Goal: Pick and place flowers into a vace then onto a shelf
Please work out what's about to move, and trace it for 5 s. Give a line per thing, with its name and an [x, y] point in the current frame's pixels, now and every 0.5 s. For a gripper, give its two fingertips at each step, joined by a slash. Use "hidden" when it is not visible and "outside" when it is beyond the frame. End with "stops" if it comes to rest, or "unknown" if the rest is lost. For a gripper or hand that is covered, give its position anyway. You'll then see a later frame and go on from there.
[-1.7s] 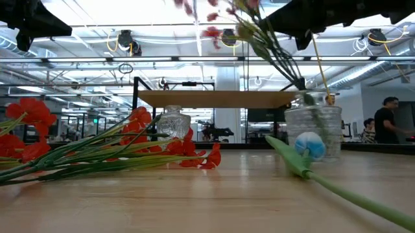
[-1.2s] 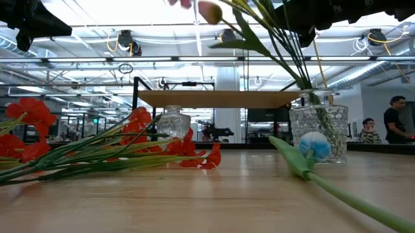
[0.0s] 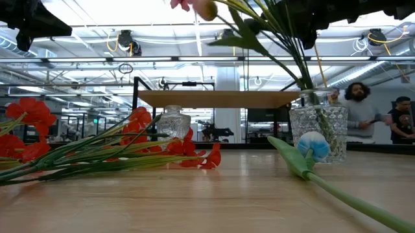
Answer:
pink tulip: [259, 53] [259, 53] [258, 53] [258, 53] [258, 53] [258, 53] [258, 53] [251, 58] [242, 60] [236, 58] [236, 58]
pink flower bunch: [266, 32] [265, 32] [265, 32] [265, 32] [264, 33] [264, 33] [263, 33] [252, 35] [241, 36] [235, 36] [235, 36]
robot's right gripper: [266, 18]/[267, 26] outside/[273, 3] outside outside outside outside [293, 22]/[308, 36] [289, 60]/[299, 67] [264, 72]/[292, 90] [273, 79]/[298, 94] [283, 64]/[310, 81]

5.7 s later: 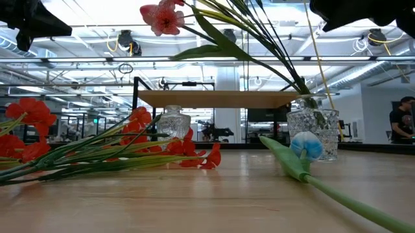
blue tulip: [314, 173] [314, 173] [314, 173] [314, 173] [314, 173] [315, 173] [321, 173] [353, 120] [360, 74] [336, 47] [304, 31]
pink tulip: [236, 58] [236, 58] [236, 59] [237, 63] [237, 67] stops
pink flower bunch: [235, 36] [235, 36] [234, 37] [226, 40] [220, 43] stops
robot's right gripper: [293, 1]/[326, 25] [277, 47]/[317, 72] [269, 92]/[307, 112] [272, 109]/[309, 126] [275, 122]/[313, 139] [280, 143]/[317, 158] [316, 162]/[318, 163] [355, 126]/[356, 126] [349, 61]/[349, 61] [316, 22]/[316, 22] [294, 11]/[294, 11]

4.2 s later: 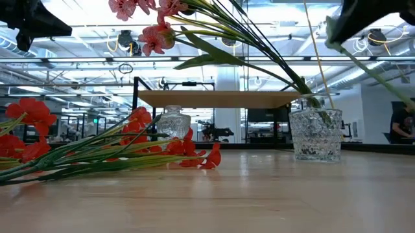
blue tulip: [355, 57] [324, 41] [292, 25] [290, 27] [290, 35] [294, 60] [295, 71] [294, 68] stops
pink tulip: [237, 67] [237, 67] [237, 67] [237, 67] [238, 67] [236, 76] [233, 73] [230, 61] [228, 48] stops
pink flower bunch: [220, 43] [220, 43] [220, 43] [220, 43] [224, 42] [234, 42] [244, 40] [254, 37] [264, 33] stops
robot's right gripper: [333, 43]/[333, 43] [306, 13]/[306, 13] [292, 12]/[292, 12] [288, 16]/[288, 16] [288, 24]/[288, 24] [286, 52]/[286, 52] [294, 69]/[294, 69] [289, 65]/[292, 68] [283, 55]/[293, 68] [281, 34]/[290, 48] outside

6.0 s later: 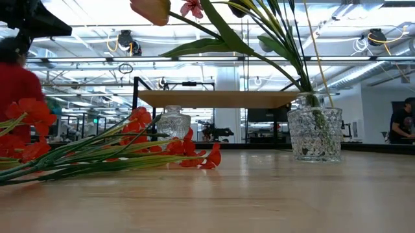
red flower bunch: [117, 152] [117, 152] [117, 152] [117, 152] [117, 152] [117, 152] [117, 152] [116, 152] [117, 153] [123, 143] [123, 89]
pink tulip: [226, 47] [226, 47] [226, 47] [226, 47] [226, 47] [226, 47] [226, 47] [225, 50] [227, 52] [234, 55] [235, 52]
robot's left gripper: [73, 35]/[73, 32] [74, 32]/[74, 29] outside [119, 19]/[120, 15] [128, 29]/[133, 24] [79, 8]/outside [42, 109]/[80, 95] [44, 159]/[105, 139] [50, 173]/[92, 159] [111, 150]/[113, 149] [97, 93]/[98, 93]
robot's right gripper: outside outside [321, 4]/[320, 13] [329, 11]/[326, 21] [326, 19]/[324, 29] [324, 31]/[322, 40] [323, 35]/[322, 45] [323, 38]/[322, 47] [323, 43]/[322, 52] [323, 47]/[322, 56] [323, 49]/[322, 58]

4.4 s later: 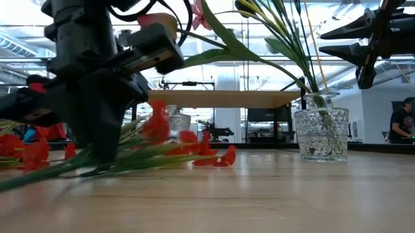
red flower bunch: [124, 152] [121, 101] [134, 47] [148, 30] [170, 27] [175, 34] [181, 41] [187, 51] [192, 75] [193, 90] [188, 93]
robot's left gripper: [105, 163]/[107, 162] [95, 104]/[96, 104] [120, 51]/[120, 50] [139, 39]/[139, 39] [165, 35]/[165, 35] [177, 43]/[177, 43] [180, 52]/[181, 52] [182, 64]/[183, 63] [188, 84]/[189, 83] [186, 94]/[195, 92] [181, 91]/[196, 87]
robot's right gripper: [323, 48]/[322, 56] [323, 49]/[322, 58] [322, 54]/[322, 63] [322, 60]/[322, 68] [322, 62]/[323, 69] [322, 70]/[324, 76] [323, 70]/[324, 77] [323, 70]/[324, 77] [323, 71]/[324, 78] stops

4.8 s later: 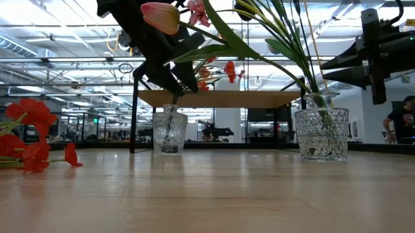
red flower bunch: [23, 140] [23, 140] [23, 140] [23, 140] [23, 140] [23, 140] [23, 140] [22, 140] [22, 140] [33, 129] [59, 103]
robot's left gripper: [184, 95]/[197, 91] [178, 80]/[193, 74] [175, 82]/[190, 74] [143, 50]/[157, 32] [68, 34]/[83, 2] outside outside outside outside outside outside

